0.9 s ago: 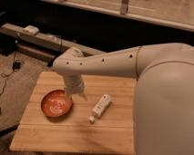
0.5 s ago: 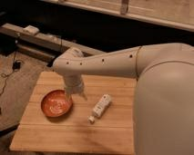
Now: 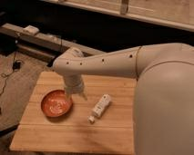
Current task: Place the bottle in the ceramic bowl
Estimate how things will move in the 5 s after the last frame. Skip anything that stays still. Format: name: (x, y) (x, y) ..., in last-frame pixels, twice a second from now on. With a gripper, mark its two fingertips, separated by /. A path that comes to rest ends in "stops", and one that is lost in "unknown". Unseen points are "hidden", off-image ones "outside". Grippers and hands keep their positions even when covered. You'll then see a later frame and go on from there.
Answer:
white plastic bottle: (101, 108) (101, 108) (101, 108) (101, 108) (101, 108) (101, 108) (101, 108) (100, 108) (100, 108) (100, 108) (94, 104)
robot's right gripper: (68, 103)/(87, 101) (68, 103)/(87, 101) (68, 103)/(87, 101) (68, 103)/(87, 101) (76, 101)/(94, 101) (84, 100)/(101, 103) (89, 101)/(105, 105) (92, 102)/(108, 106) (93, 105)/(108, 108) (96, 107)/(104, 109) (98, 104)/(99, 104)

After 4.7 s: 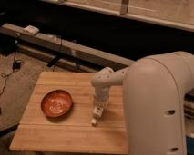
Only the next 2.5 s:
white plastic bottle: (100, 109) (90, 100) (80, 96) (70, 97) (60, 97) (54, 97)
robot's right gripper: (98, 108)/(102, 109) (93, 100)/(94, 100) (81, 92)/(82, 92) (67, 94)/(68, 93) (58, 99)/(66, 95) (46, 99)/(64, 90)

